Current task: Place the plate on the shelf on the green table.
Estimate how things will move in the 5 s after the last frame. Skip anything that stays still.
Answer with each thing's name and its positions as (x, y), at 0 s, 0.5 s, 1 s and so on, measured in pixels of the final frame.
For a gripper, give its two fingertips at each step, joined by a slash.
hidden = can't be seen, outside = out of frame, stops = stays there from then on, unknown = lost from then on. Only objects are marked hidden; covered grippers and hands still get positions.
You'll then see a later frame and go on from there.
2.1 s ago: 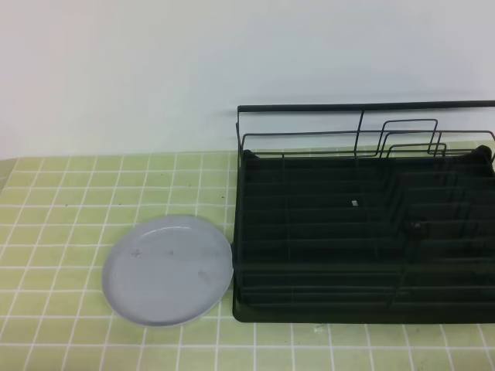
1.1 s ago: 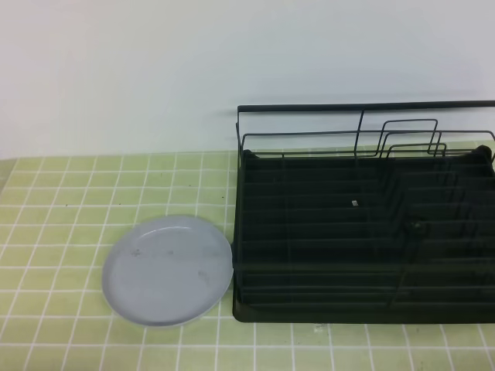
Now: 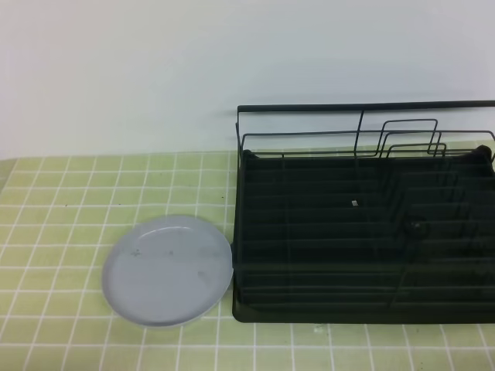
left gripper: outside outside outside outside outside (60, 260)/(58, 276) (84, 242)/(82, 262) (109, 224)/(106, 248) (126, 225)/(123, 254) (129, 232)/(123, 264) (128, 234)/(119, 265)

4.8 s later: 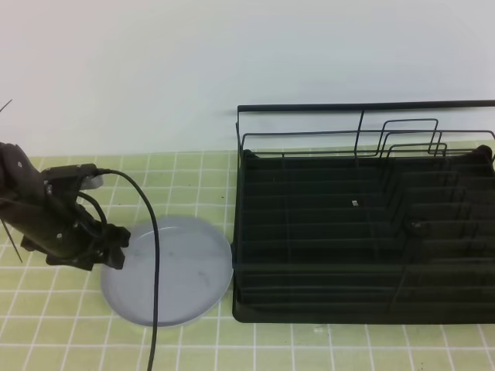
grey round plate: (167, 271) (167, 271) (167, 271) (167, 271) (167, 271) (167, 271) (168, 271) (167, 270) (156, 218) (148, 85) (320, 82)
left gripper: (128, 234)/(121, 266) (127, 234)/(118, 265) (126, 234)/(114, 264) (130, 241)/(120, 273) (128, 231)/(114, 254) (131, 234)/(119, 259) (134, 236)/(125, 265) (135, 236)/(119, 263) (121, 184)/(103, 204) (88, 68)/(74, 80) (247, 58)/(245, 75)

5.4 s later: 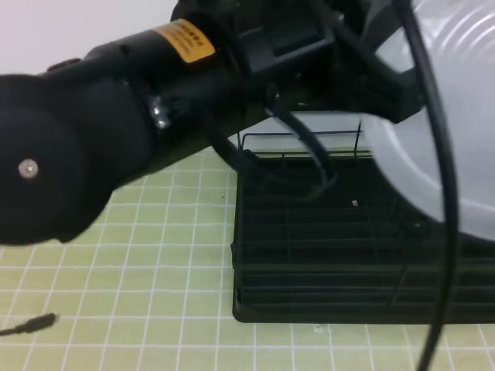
grey round plate: (493, 108) (493, 91) (493, 73) (483, 66) (443, 86) (442, 101) (438, 125) (434, 146) (430, 160) stops
left gripper: (414, 73)/(422, 97) (364, 53)/(372, 86) (314, 32)/(322, 75) (233, 14)/(243, 58) (123, 19)/(145, 74) (69, 10)/(102, 78) (55, 2)/(90, 71) (52, 1)/(89, 69) (52, 0)/(89, 70) (61, 5)/(97, 80) (67, 22)/(96, 104)
right gripper: outside outside outside outside (453, 31)/(447, 48) (453, 46)/(448, 63) (442, 75)/(439, 91) (438, 84)/(434, 106) (446, 60)/(437, 91) outside outside

